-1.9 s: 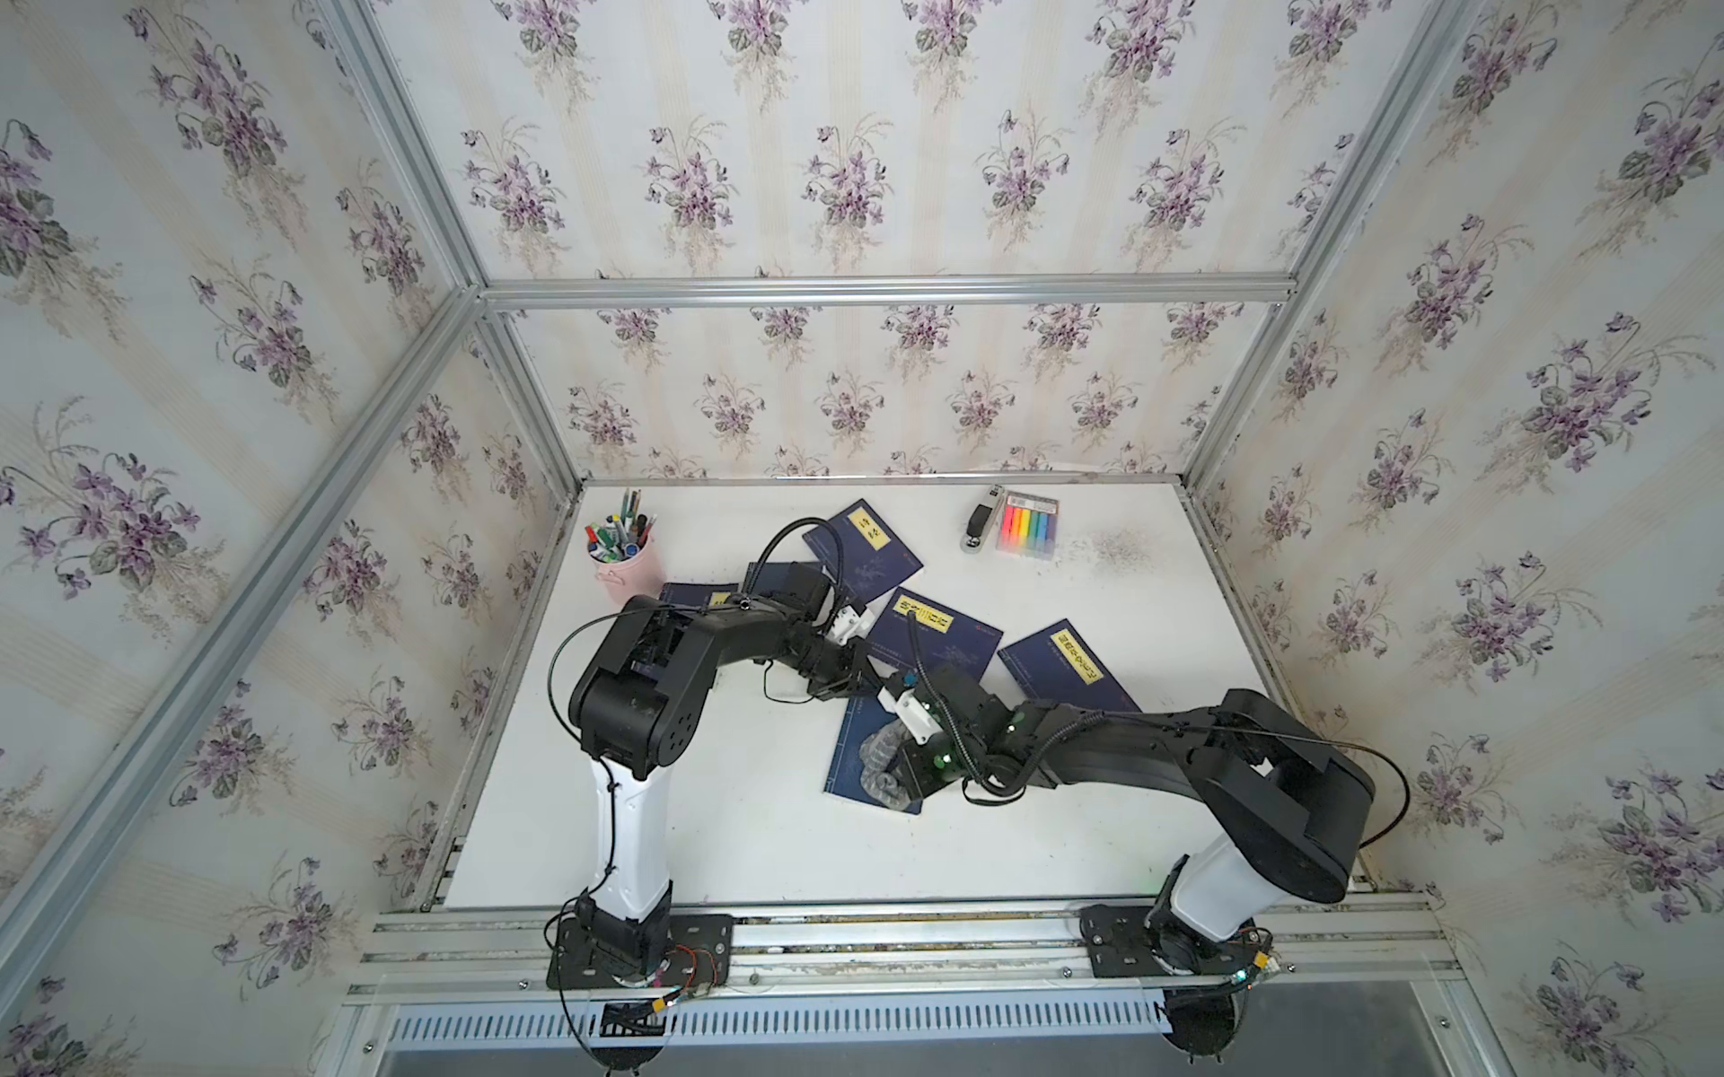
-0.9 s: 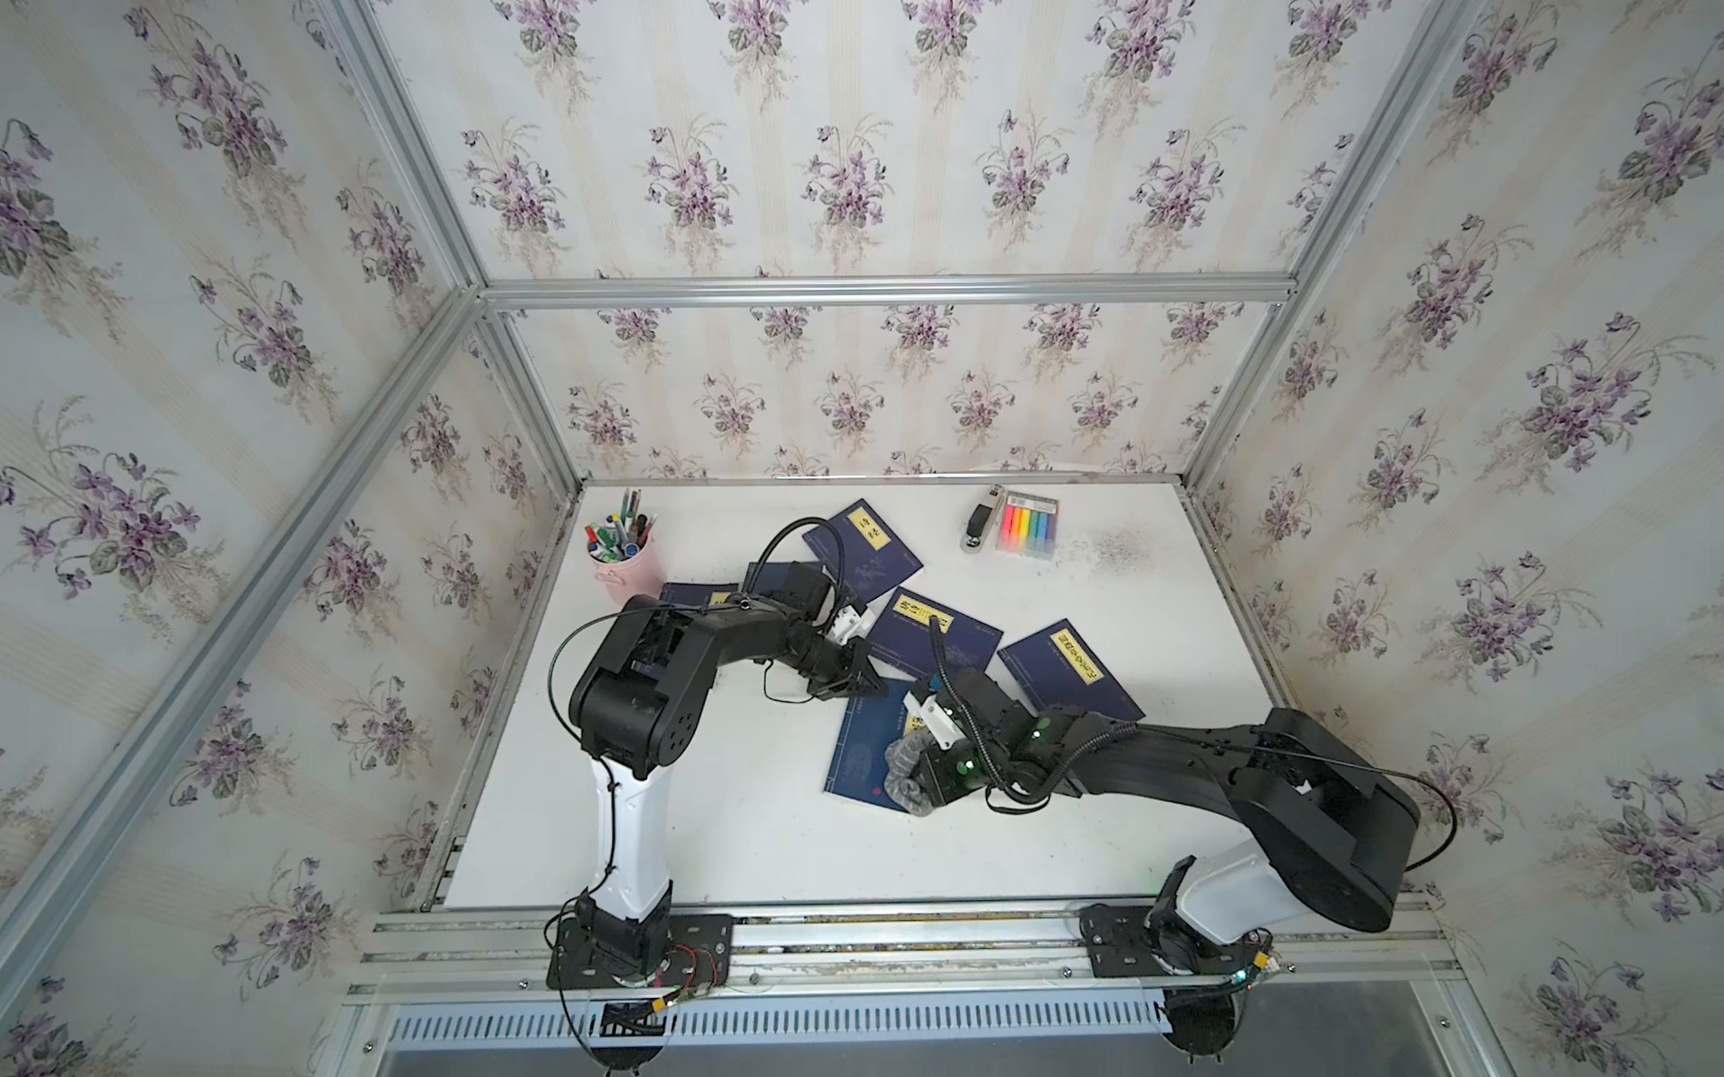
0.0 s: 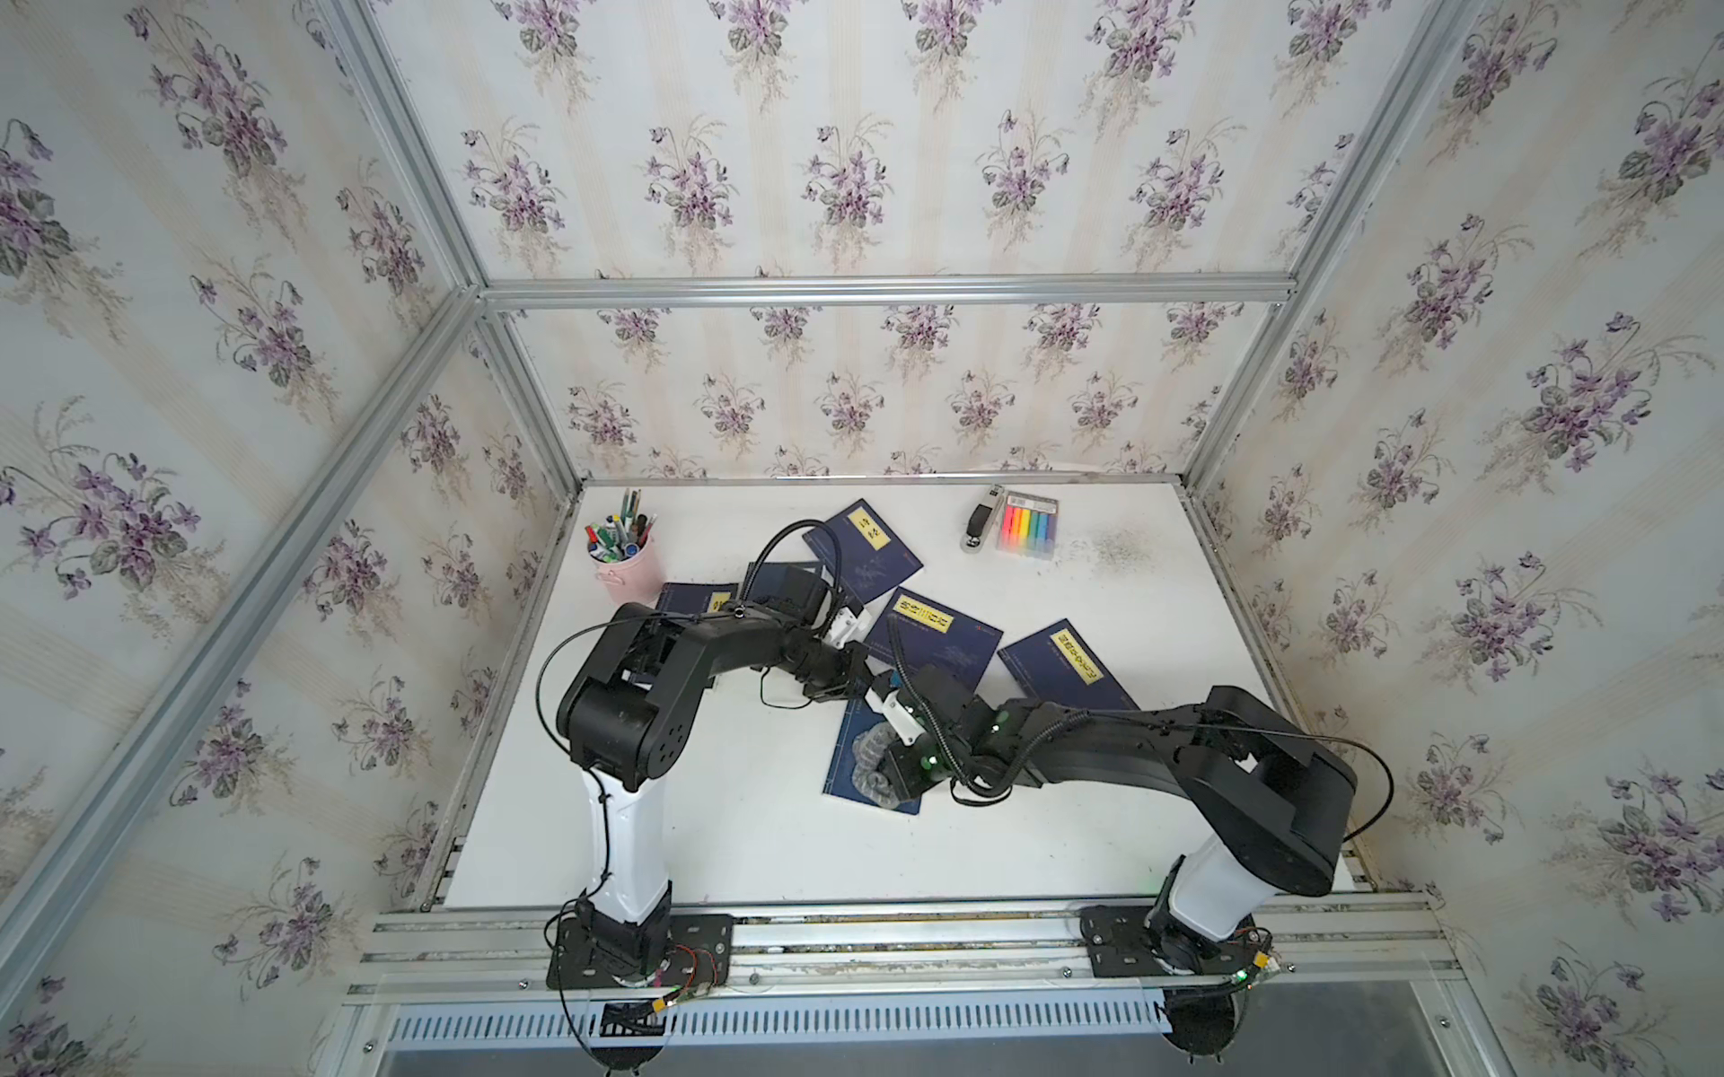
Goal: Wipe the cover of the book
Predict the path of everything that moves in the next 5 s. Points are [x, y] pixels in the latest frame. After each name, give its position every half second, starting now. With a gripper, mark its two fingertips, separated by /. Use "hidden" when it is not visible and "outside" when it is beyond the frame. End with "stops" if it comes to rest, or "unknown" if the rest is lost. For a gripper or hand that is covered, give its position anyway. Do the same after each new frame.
blue book with yellow label: [878, 749] [888, 718] [891, 716] stops
grey cloth: [881, 765] [886, 729] [893, 710] [894, 694] [887, 693] [879, 696] [887, 668] [884, 689] [885, 702] [899, 677] [896, 689]
robot's left gripper: [879, 695]/[879, 695] [851, 690]/[851, 690] [847, 706]/[847, 706] [855, 735]/[855, 735] stops
robot's right gripper: [882, 770]/[883, 769] [886, 738]/[887, 737] [886, 722]/[888, 721] [892, 700]/[893, 699] [887, 697]/[888, 697] [871, 713]/[872, 713] [886, 682]/[887, 682] [885, 674]/[887, 674] [879, 709]/[880, 709] [898, 668]/[899, 668] [873, 731]/[873, 730]

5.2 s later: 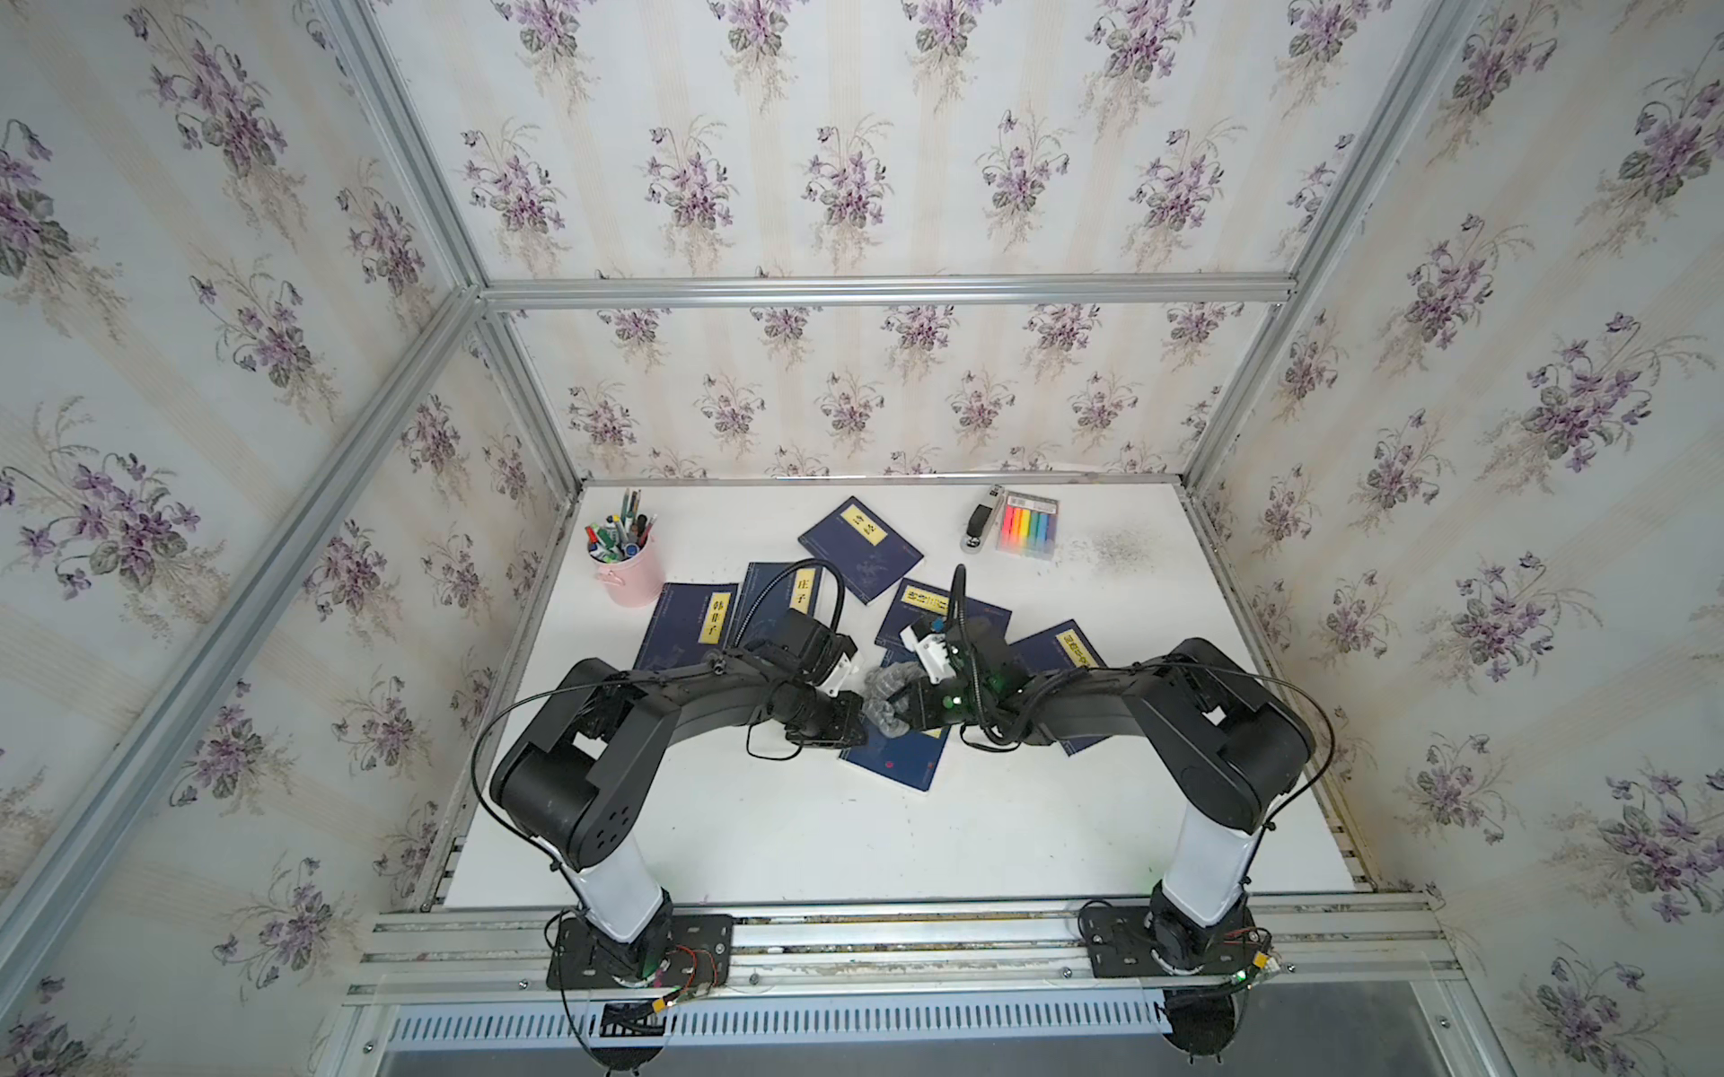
grey cloth: [892, 700] [903, 685] [902, 696] [932, 670] [953, 688] [937, 727] [917, 729] [897, 728] [878, 727] [910, 705] [881, 716]
robot's left gripper: [863, 746]/[863, 746] [863, 746]/[863, 746] [862, 747]/[862, 747] [864, 745]/[864, 745] [864, 683]/[864, 683] [900, 673]/[900, 673] [916, 678]/[916, 678] stops
robot's right gripper: [890, 709]/[891, 709] [910, 686]/[912, 686] [876, 735]/[877, 734] [926, 683]/[927, 683] [964, 694]/[965, 694] [927, 737]/[928, 737] [881, 718]/[882, 717] [898, 716]/[899, 716] [876, 739]/[876, 739] [910, 713]/[911, 713] [879, 730]/[880, 730]

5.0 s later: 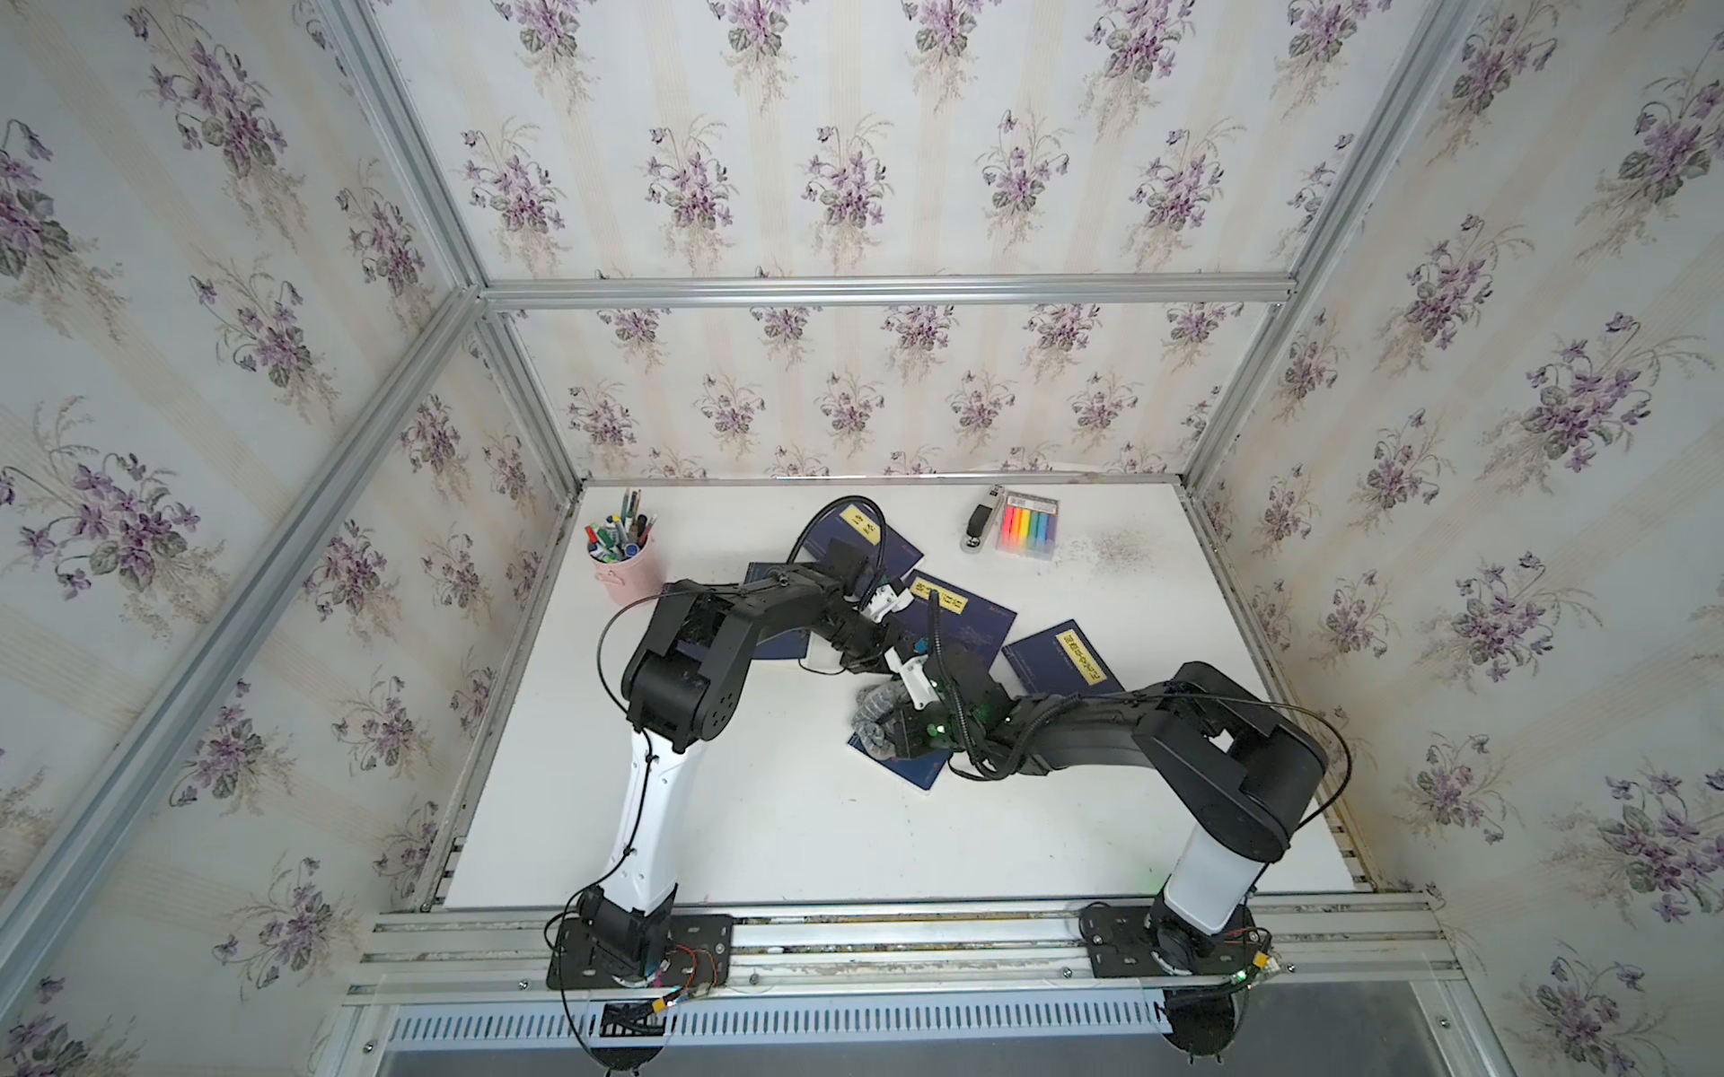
grey cloth: [881, 716] [895, 713] [910, 709] [915, 706] [913, 703] [881, 725] [908, 705] [894, 719] [867, 730] [937, 703] [926, 740]
robot's right gripper: [879, 730]/[880, 730] [920, 708]/[921, 708] [900, 728]/[902, 728] [894, 738]/[895, 738] [913, 710]/[914, 710] [877, 735]/[879, 735] [907, 710]/[908, 710] [893, 727]/[894, 727] [864, 739]/[865, 739] [932, 708]/[933, 708] [925, 748]/[927, 748]

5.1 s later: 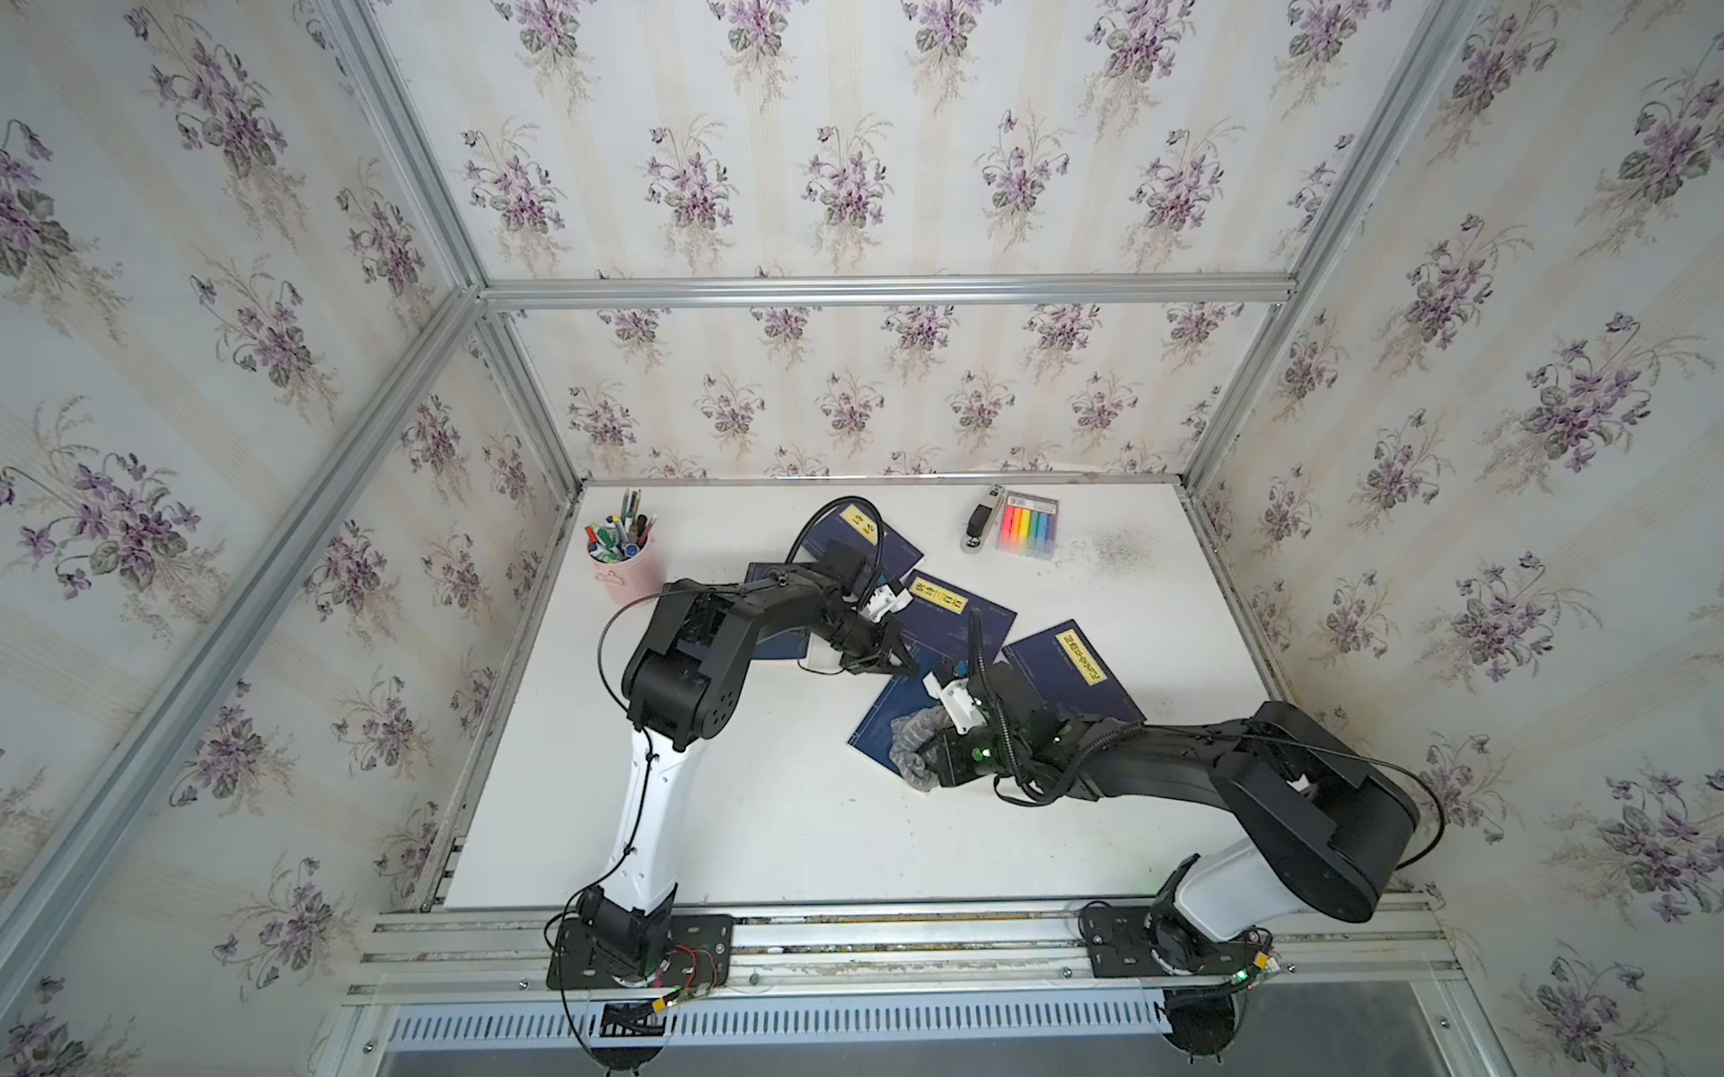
blue book with yellow label: [919, 719] [919, 719] [916, 718] [914, 717] [908, 714] [886, 705] stops
grey cloth: [921, 749] [973, 657] [1027, 645] [1082, 632] [1118, 625] stops
robot's left gripper: [913, 676]/[913, 676] [912, 674]/[912, 674] [904, 673]/[904, 673] [896, 673]/[901, 673] [885, 671]/[908, 670] [833, 633]/[882, 641] [705, 606]/[766, 606] [661, 605]/[727, 605] [655, 631]/[720, 629] stops
robot's right gripper: [918, 758]/[919, 758] [969, 663]/[970, 663] [1118, 591]/[1120, 592] [1121, 615]/[1130, 622] [1114, 605]/[1151, 631] [1109, 564]/[1160, 590] [1101, 593]/[1159, 605] [1096, 611]/[1156, 618] stops

